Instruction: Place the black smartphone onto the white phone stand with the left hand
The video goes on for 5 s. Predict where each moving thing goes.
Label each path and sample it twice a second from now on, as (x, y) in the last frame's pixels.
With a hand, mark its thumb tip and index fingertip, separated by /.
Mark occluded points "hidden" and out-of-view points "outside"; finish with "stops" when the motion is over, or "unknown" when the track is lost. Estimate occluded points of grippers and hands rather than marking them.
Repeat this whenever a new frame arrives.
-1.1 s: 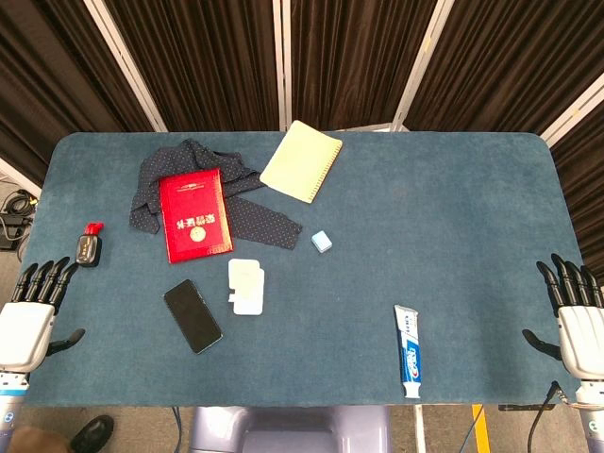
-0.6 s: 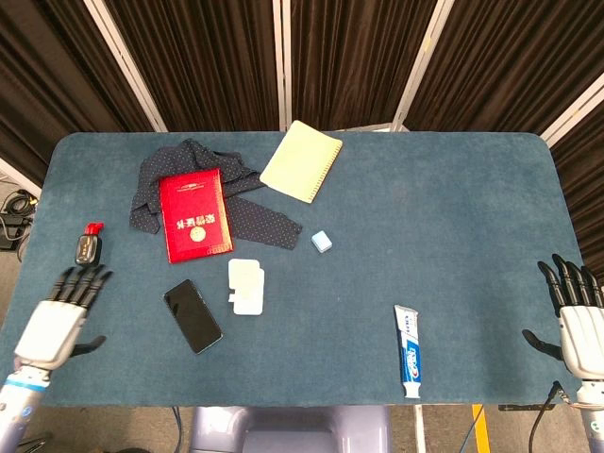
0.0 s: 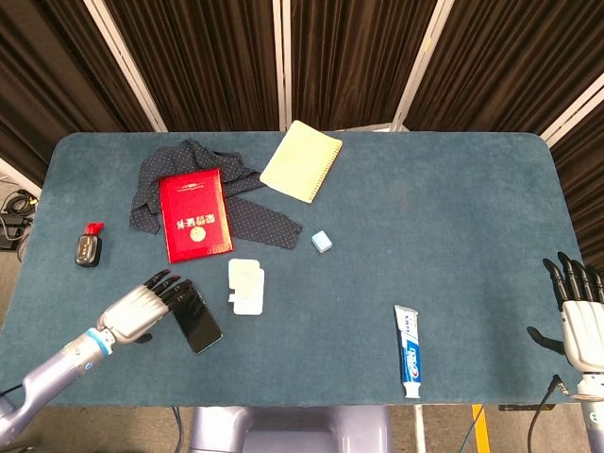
black smartphone: (192, 316) (192, 316) (193, 320) (192, 316) (194, 287) (223, 255) (238, 260) stops
left hand: (151, 337)/(192, 291) (168, 340)/(217, 305) (177, 335)/(221, 308) (178, 333)/(211, 308) (189, 302)/(220, 291) (220, 281)/(251, 281) (233, 283)/(264, 283) (235, 285)/(267, 286) (235, 286)/(266, 286) (238, 288)/(277, 284) (241, 291)/(291, 281)
right hand: (528, 328)/(545, 260) (530, 327)/(548, 258) (531, 325)/(549, 256) (531, 326)/(549, 257) (531, 326)/(549, 257) (533, 325)/(553, 257) (537, 324)/(559, 256) (539, 324)/(563, 255) stops

